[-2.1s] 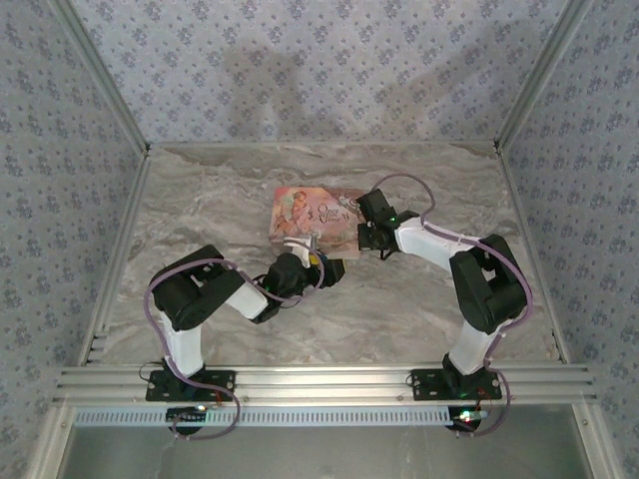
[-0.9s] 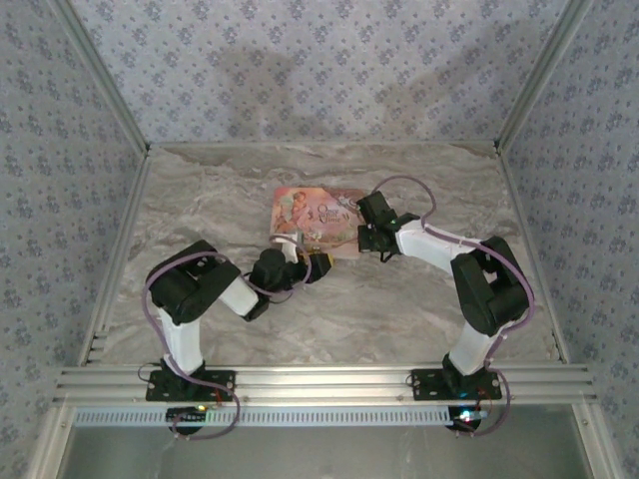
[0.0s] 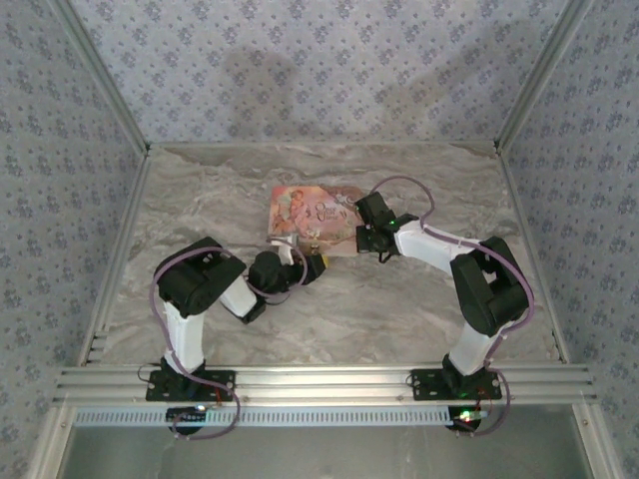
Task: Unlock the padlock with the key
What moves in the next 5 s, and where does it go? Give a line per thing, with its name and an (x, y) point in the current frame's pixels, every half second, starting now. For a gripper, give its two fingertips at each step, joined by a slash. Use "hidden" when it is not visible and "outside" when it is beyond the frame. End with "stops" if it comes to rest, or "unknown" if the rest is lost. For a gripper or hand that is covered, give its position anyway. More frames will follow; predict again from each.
robot's left gripper: (318, 258)/(326, 258) (319, 256)/(322, 255) (317, 256)/(326, 254) (321, 252)/(331, 251) (316, 257)/(323, 256) (313, 255)/(318, 253) (311, 255)/(315, 253) (309, 254)/(313, 253) (309, 253)/(311, 252) (309, 253)/(310, 253) (317, 255)/(318, 255)
robot's right gripper: (370, 239)/(370, 239) (368, 240)/(369, 240) (368, 239)/(368, 239) (366, 240)/(367, 240) (366, 240)/(366, 240) (365, 240)/(366, 240) (364, 240)/(365, 240) (364, 240)/(364, 240) (364, 241)/(365, 241) (369, 240)/(370, 240) (390, 245)/(391, 245)

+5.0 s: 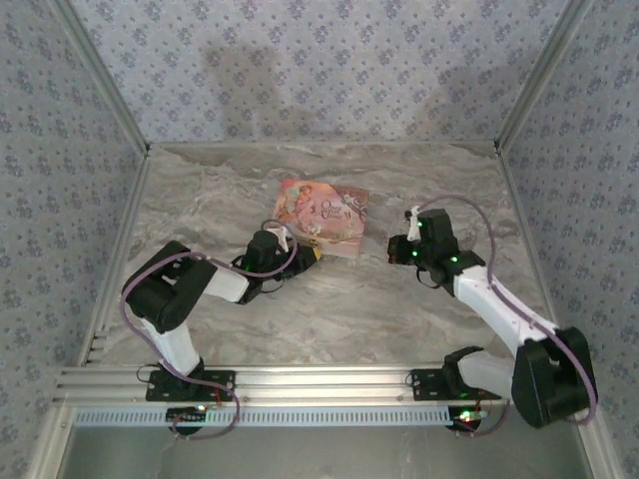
pink storybook box: (319, 219) (337, 223) (338, 220) (338, 219) (338, 218) (337, 216) (337, 214) (337, 213) (337, 211) stops
small blue padlock: hidden (332, 254) (335, 249) (335, 249) (335, 248) (335, 246) (336, 244) (337, 243) (337, 241) stops
small silver key: (323, 257) (336, 262) (339, 257) (339, 257) (339, 256) (340, 254) (341, 253) (342, 252) stops
robot's left gripper: (317, 255)/(318, 255) (331, 260)/(332, 259) (335, 254)/(336, 253) (335, 252)/(336, 251) (335, 252)/(335, 251) (335, 251)/(335, 250) (336, 248)/(336, 248) (337, 246)/(337, 245) (337, 242)/(338, 242) stops
robot's right gripper: (390, 245)/(390, 245) (390, 259)/(391, 259) (384, 260)/(385, 261) (376, 256)/(376, 256) (373, 241)/(373, 241) (360, 257)/(360, 257) (348, 265)/(348, 265) (347, 264)/(347, 264) (345, 258)/(345, 259) (345, 254)/(345, 254) (346, 251)/(346, 252)

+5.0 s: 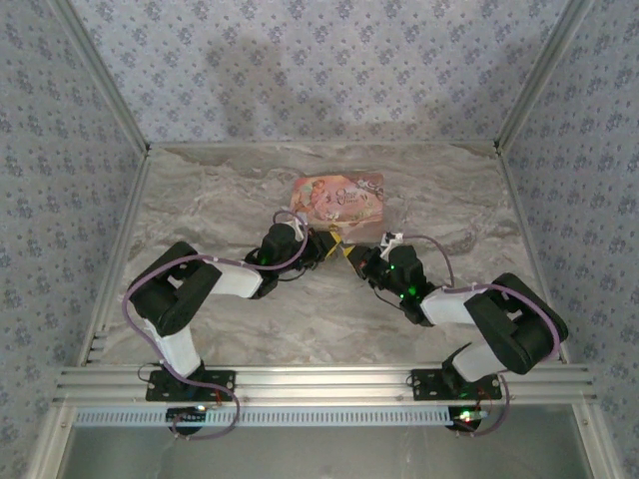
robot's right gripper: (346, 251)/(346, 252) (345, 249)/(346, 250) (345, 249)/(346, 249) (343, 247)/(343, 247) (340, 244)/(340, 245) (336, 236)/(336, 237) (333, 237)/(333, 238) (344, 254)/(346, 262) (346, 258)/(348, 265) (344, 259)/(345, 261) (343, 255)/(343, 256)

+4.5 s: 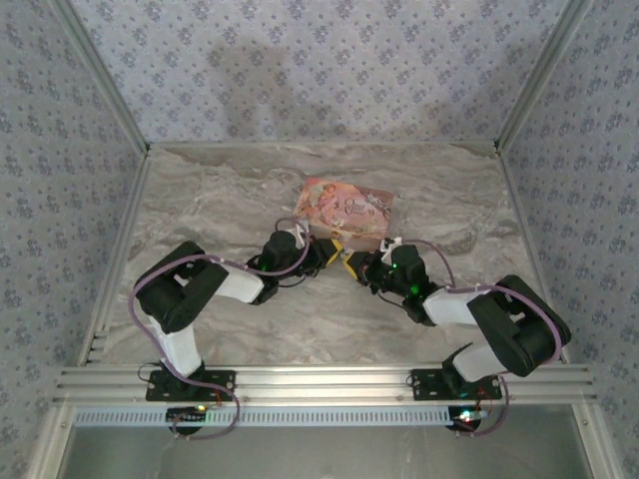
small blue padlock: (339, 245) (339, 246) (339, 246) (339, 246) (340, 245) (340, 243) (340, 241) (339, 241) (337, 243) (335, 250) (331, 260)
small silver key: (344, 255) (344, 256) (344, 257) (343, 257) (343, 255) (343, 254) hidden hidden hidden (339, 260) (335, 270)
robot's left gripper: (340, 248)/(340, 248) (338, 245)/(339, 245) (338, 246)/(339, 245) (339, 249)/(339, 248) (339, 250)/(340, 249) (342, 247)/(342, 246) (342, 245)/(343, 245) (342, 245)/(342, 244) (340, 244)/(340, 243) (339, 248)/(340, 246) (332, 264)/(333, 263)
robot's right gripper: (344, 259)/(345, 261) (343, 255)/(343, 256) (343, 257)/(345, 260) (359, 269)/(368, 275) (357, 269)/(369, 268) (342, 259)/(355, 255) (339, 255)/(352, 251) (340, 254)/(349, 250) (342, 251)/(344, 251) (342, 255)/(352, 251) (350, 268)/(360, 265)

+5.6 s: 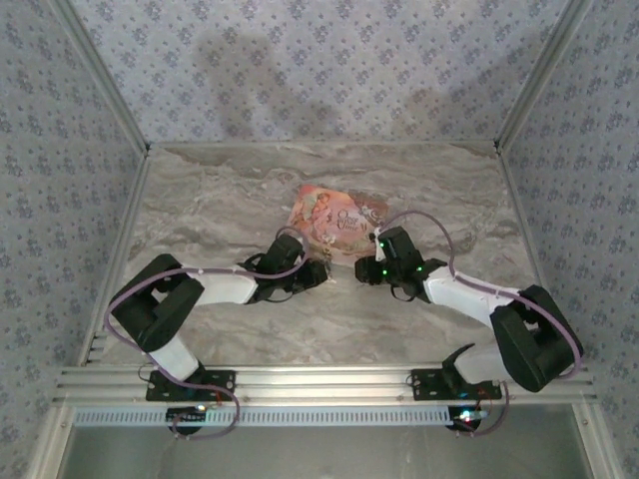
small blue padlock: (327, 266) (332, 257) (332, 255) (333, 254) hidden hidden hidden hidden hidden hidden hidden
robot's left gripper: (320, 278)/(326, 275) (312, 267)/(323, 263) (288, 256)/(303, 250) (279, 252)/(294, 245) (272, 255)/(287, 248) (267, 253)/(282, 245) (262, 242)/(277, 233) (262, 237)/(277, 228) (262, 231)/(276, 221) (257, 236)/(271, 225) (255, 247)/(269, 237)
robot's right gripper: (358, 268)/(369, 267) (360, 247)/(373, 247) (345, 262)/(361, 258) (332, 271)/(348, 266) (332, 264)/(344, 261) (336, 265)/(337, 265) (339, 265)/(340, 265) (335, 264)/(335, 264) (325, 259)/(325, 259) (319, 256)/(319, 256) (343, 257)/(343, 256)

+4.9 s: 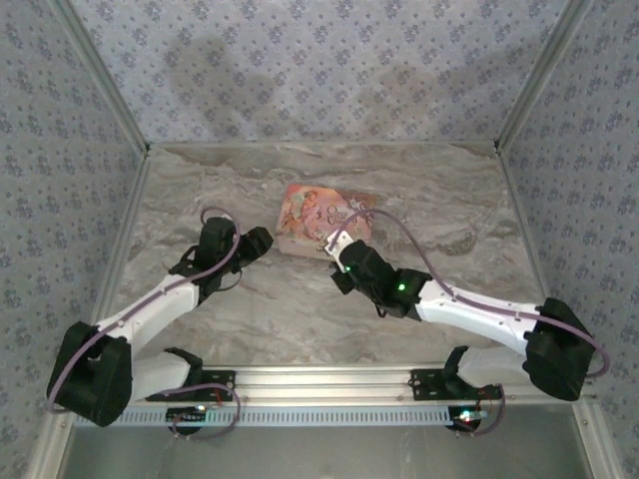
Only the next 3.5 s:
robot's left gripper: (254, 246)/(268, 236) (255, 257)/(270, 247) (249, 260)/(265, 251) (248, 262)/(264, 252) (247, 262)/(264, 253) (227, 251)/(256, 236) (179, 239)/(215, 233) (175, 240)/(209, 233)
robot's right gripper: (338, 257)/(338, 257) (376, 250)/(377, 250) (426, 245)/(427, 245) (429, 250)/(429, 251) (422, 249)/(432, 254) (425, 232)/(458, 248) (440, 235)/(477, 243) (444, 231)/(479, 240)

